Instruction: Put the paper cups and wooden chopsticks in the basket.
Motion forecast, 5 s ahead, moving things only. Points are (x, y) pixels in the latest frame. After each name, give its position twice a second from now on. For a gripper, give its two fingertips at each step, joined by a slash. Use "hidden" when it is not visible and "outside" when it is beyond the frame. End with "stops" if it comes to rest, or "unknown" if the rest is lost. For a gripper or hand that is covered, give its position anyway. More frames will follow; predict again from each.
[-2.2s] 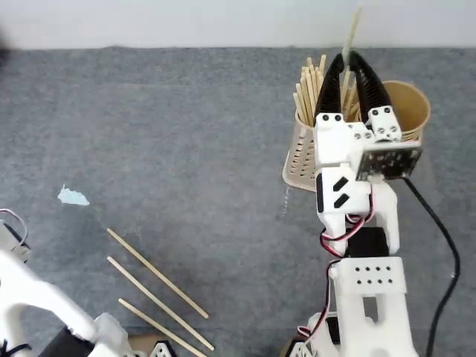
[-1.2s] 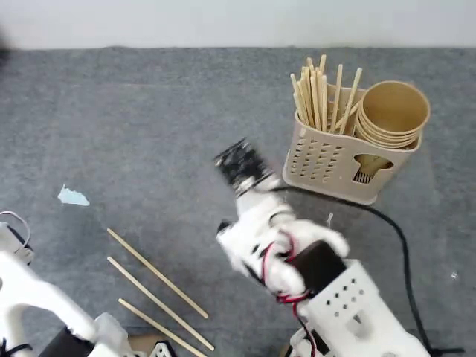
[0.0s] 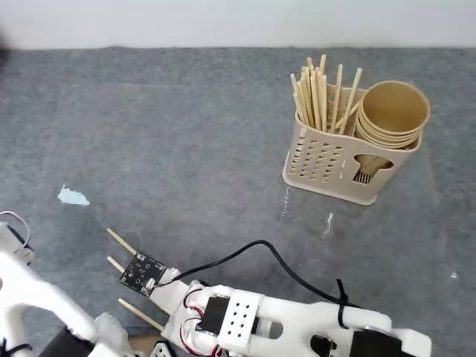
wooden chopstick: (158, 273) (158, 273) (158, 273) (159, 272) (160, 271) (178, 262) (208, 249) (217, 247) (218, 250) (219, 252) (215, 235)
wooden chopstick: (161, 303) (161, 303) (161, 303) (167, 298) (173, 293) (192, 283) (217, 271) (221, 266) (221, 258) (222, 251) (238, 259)
right gripper: (181, 321)/(193, 299) (181, 320)/(194, 298) (184, 319)/(193, 302) (188, 314)/(196, 301) (192, 310)/(198, 301) (206, 297)/(211, 290) (219, 275)/(224, 268) (210, 258)/(216, 251) (207, 248)/(213, 242) (205, 239)/(210, 234) (207, 230)/(213, 225)

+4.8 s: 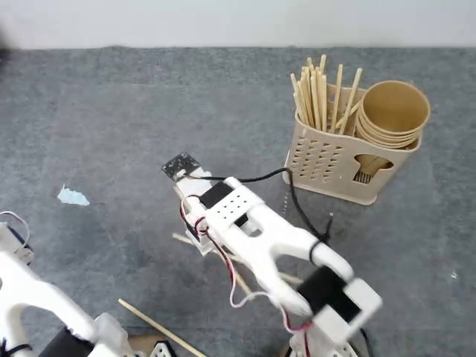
wooden chopstick: (216, 245) (213, 219) (289, 119) (338, 74) (341, 83) (333, 106) (329, 119) stops
wooden chopstick: (238, 259) (238, 258) (238, 258) (238, 258) (238, 258) (238, 258) (238, 258) (238, 258) (237, 258) (230, 269) (247, 231)
left gripper: (10, 253)/(18, 245) (13, 254)/(20, 247) (13, 254)/(20, 247) (13, 254)/(20, 247) (12, 254)/(20, 247) (12, 254)/(20, 247) (25, 249)/(33, 243) (59, 236)/(67, 232) (70, 234)/(78, 230) (84, 238)/(93, 235) (89, 239)/(97, 236)
right gripper: (205, 237)/(211, 233) (209, 219)/(215, 213) (283, 115)/(292, 112) (331, 72)/(341, 70) (303, 111)/(317, 105) (257, 171)/(276, 160) (224, 220)/(243, 205) (210, 251)/(224, 235) (207, 251)/(214, 243) (203, 249)/(208, 243) (215, 199)/(222, 194)

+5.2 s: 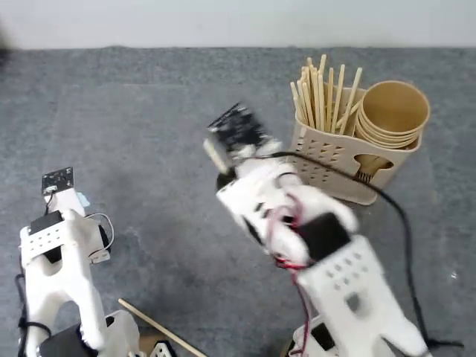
wooden chopstick: (257, 210) (320, 65) (338, 58) (324, 110) (321, 122) stops
left gripper: (89, 239)/(97, 236) (89, 239)/(97, 236) (88, 238)/(97, 235) (88, 238)/(97, 235) (88, 238)/(97, 235) (78, 241)/(86, 237) (65, 245)/(72, 240) (52, 248)/(59, 243) stops
right gripper: (222, 175)/(230, 170) (309, 45)/(319, 42) (334, 33)/(344, 32) (330, 53)/(365, 49) (268, 163)/(297, 152) (237, 234)/(258, 219) (216, 289)/(232, 273) (196, 344)/(205, 326) (191, 353)/(197, 339) (191, 350)/(194, 342) (196, 347)/(199, 339)

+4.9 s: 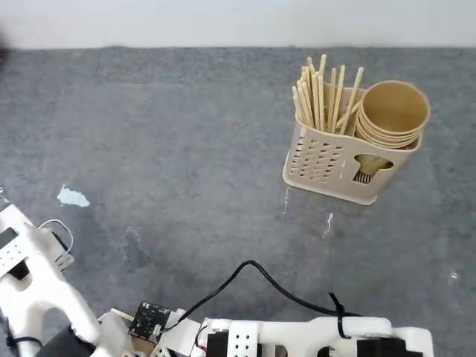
wooden chopstick: (174, 336) (195, 329) (210, 272) (256, 161) (325, 79) (350, 71) (338, 112) stops
left gripper: (49, 249)/(56, 243) (49, 249)/(56, 243) (49, 249)/(56, 243) (49, 249)/(56, 243) (49, 249)/(56, 243) (49, 249)/(56, 243) (54, 246)/(61, 241) (75, 230)/(84, 226) (93, 208)/(105, 202) (121, 212)/(133, 207) (132, 221)/(141, 217)
right gripper: (193, 348)/(196, 341) (209, 341)/(212, 333) (224, 294)/(230, 288) (260, 197)/(268, 194) (316, 107)/(326, 106) (342, 87)/(355, 87) (336, 100)/(366, 101) (308, 150)/(339, 150) (301, 189)/(323, 193) (306, 203)/(319, 205) (303, 212)/(312, 214)

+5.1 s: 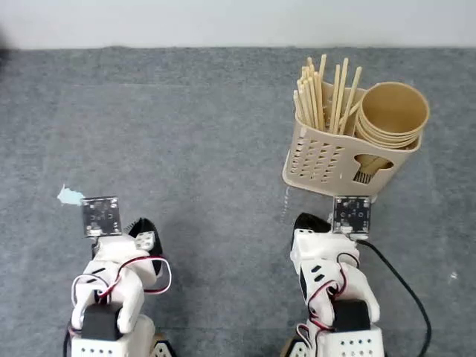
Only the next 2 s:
left gripper: (135, 223)/(143, 219) (138, 232)/(146, 231) (134, 243)/(141, 243) stops
right gripper: (303, 213)/(311, 216) (302, 231)/(309, 232) (303, 254)/(310, 254) (303, 258)/(311, 258) (303, 258)/(311, 258)

